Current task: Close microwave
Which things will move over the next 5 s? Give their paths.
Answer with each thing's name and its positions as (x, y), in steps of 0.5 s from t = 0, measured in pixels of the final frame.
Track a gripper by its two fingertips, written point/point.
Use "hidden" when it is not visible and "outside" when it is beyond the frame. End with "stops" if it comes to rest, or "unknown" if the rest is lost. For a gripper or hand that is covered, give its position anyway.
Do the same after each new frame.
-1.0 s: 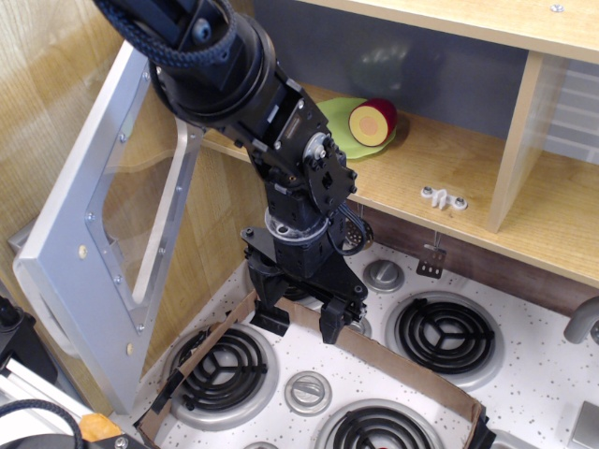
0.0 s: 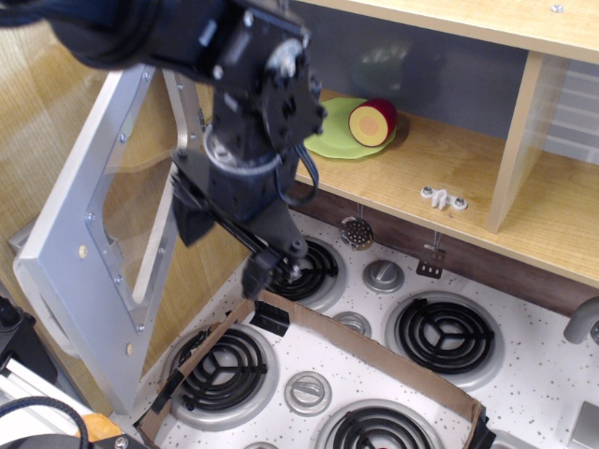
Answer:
grey microwave door: (117, 208) (117, 208) (117, 208) (117, 208) (122, 208) (136, 208) (195, 196) (266, 182) (328, 159) (349, 143) (361, 128)
black robot gripper: (188, 243)/(250, 297) (112, 154)/(163, 228) (37, 104)/(79, 190) (0, 78)/(8, 168) (3, 96)/(12, 182) (10, 145)/(41, 220) (90, 154)/(129, 220) (190, 152)/(232, 210) (276, 150)/(321, 201) (305, 150)/(351, 200) (335, 136)/(381, 184)

